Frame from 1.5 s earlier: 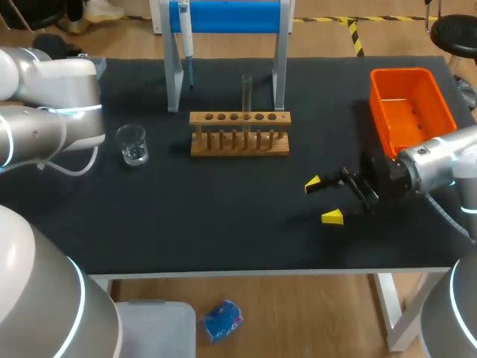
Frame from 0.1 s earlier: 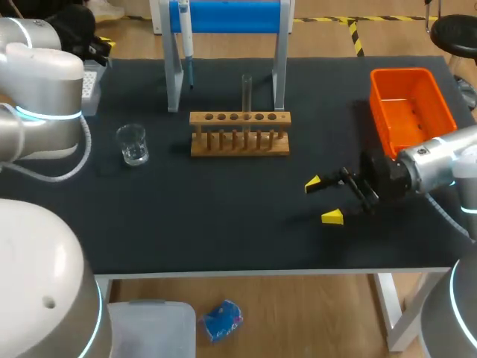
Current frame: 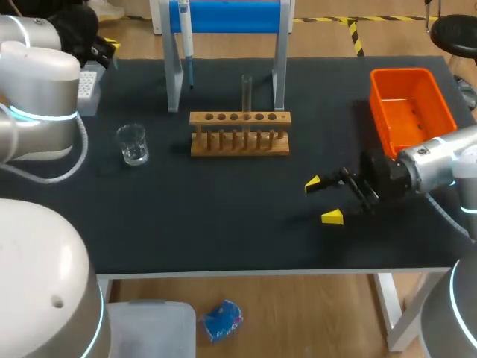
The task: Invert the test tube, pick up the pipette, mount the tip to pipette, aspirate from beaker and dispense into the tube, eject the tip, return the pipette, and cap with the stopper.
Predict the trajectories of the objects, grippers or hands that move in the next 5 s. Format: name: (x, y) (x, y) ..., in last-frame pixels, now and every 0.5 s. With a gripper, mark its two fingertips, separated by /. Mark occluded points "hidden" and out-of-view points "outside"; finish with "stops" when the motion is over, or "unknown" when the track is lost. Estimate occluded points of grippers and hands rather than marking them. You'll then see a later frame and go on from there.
blue pipette tip: (114, 58) (118, 68) (121, 78) (141, 94) (164, 109) (175, 115) (218, 136) (263, 155) (270, 161) (277, 167) (281, 171)
robot's left gripper: (116, 45)/(119, 47) (127, 58)/(128, 60) (113, 59)/(113, 61) (150, 75)/(149, 77) (170, 96)/(170, 98) (176, 104)/(176, 106) (225, 118)/(226, 120) (270, 141)/(271, 144) (273, 142)/(273, 145) (283, 150)/(284, 152) (290, 157)/(291, 159)
robot's right gripper: (319, 219)/(303, 192) (319, 219)/(303, 192) (319, 219)/(303, 192) (319, 219)/(303, 192) (319, 219)/(303, 192) (319, 219)/(303, 192) (319, 219)/(303, 192) (319, 219)/(303, 192) (319, 219)/(303, 192) (303, 205)/(290, 175) (291, 197)/(280, 166)

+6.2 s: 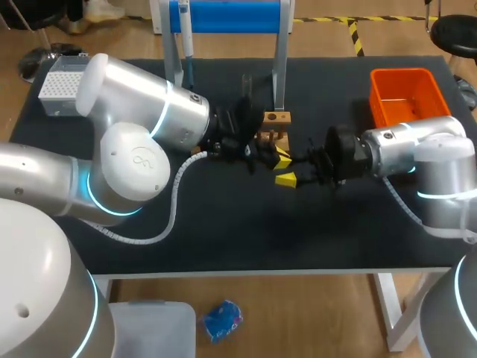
blue pipette tip: (282, 174) (281, 174) (281, 174) (299, 181) (322, 187) (325, 186) (333, 185) (338, 185) stops
robot's left gripper: (289, 159)/(290, 162) (289, 160)/(290, 162) (276, 125)/(285, 143) (227, 106)/(252, 132) (217, 105)/(244, 127) (217, 105)/(242, 128) (199, 90)/(228, 109) (182, 62)/(215, 73) (172, 40)/(207, 46) (177, 39)/(212, 44) (171, 36)/(206, 39)
robot's right gripper: (273, 180)/(268, 167) (271, 174)/(270, 172) (270, 176)/(270, 174) (289, 185)/(288, 182) (313, 191)/(312, 188) (313, 190)/(312, 188) (326, 188)/(325, 185) stops

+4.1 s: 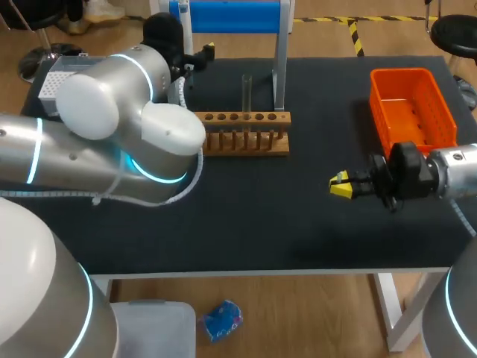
white and blue pipette: (186, 36) (186, 36) (186, 36) (186, 36) (186, 36) (186, 35) (186, 34) hidden hidden (188, 21) (189, 34)
robot's left gripper: (175, 39)/(209, 45) (177, 39)/(212, 44) (173, 34)/(205, 37) (177, 28)/(193, 29) (176, 23)/(190, 24) (175, 20)/(190, 21) (178, 19)/(190, 20) (179, 14)/(189, 15) outside (185, 3)/(195, 5) (188, 15)/(197, 19)

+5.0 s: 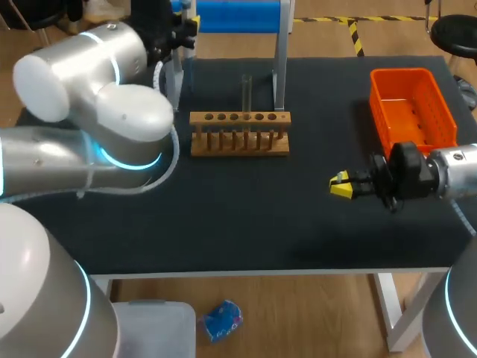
blue pipette tip: (338, 185) (338, 185) (338, 185) (338, 185) (338, 185) (332, 184) (317, 183) (304, 180) (293, 175) (283, 171) (278, 165)
white and blue pipette: (189, 34) (195, 50) (199, 51) (210, 67) (231, 84) (250, 91) (264, 91) (274, 93) (283, 94) (288, 95) (288, 95)
robot's left gripper: (188, 15)/(197, 19) (196, 34)/(204, 41) (203, 37)/(208, 44) (212, 50)/(216, 58) (242, 74)/(246, 83) (251, 74)/(255, 83) (267, 75)/(271, 84) (290, 77)/(293, 87) (296, 79)/(298, 89) stops
robot's right gripper: (328, 188)/(327, 186) (328, 188)/(327, 186) (328, 188)/(327, 186) (328, 188)/(327, 186) (328, 188)/(327, 186) (328, 188)/(327, 186) (312, 186)/(312, 184) (291, 180)/(291, 178) (279, 177)/(279, 174) (272, 172)/(272, 170) (268, 167)/(267, 164)

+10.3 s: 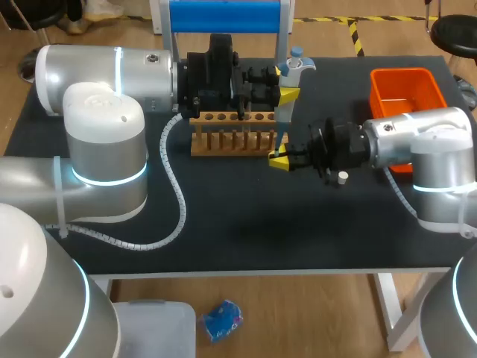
blue pipette tip: (277, 160) (277, 160) (277, 160) (276, 159) (276, 157) (276, 155) (276, 154) (277, 153) (276, 154) (276, 154) (270, 153)
robot's right gripper: (267, 162)/(266, 160) (267, 163)/(266, 160) (267, 161)/(266, 159) (266, 158)/(266, 156) (266, 158)/(266, 155) (266, 156)/(266, 153) (266, 153)/(265, 151) (266, 153)/(266, 151) (266, 152)/(265, 149) (267, 153)/(266, 150) (275, 171)/(268, 147)

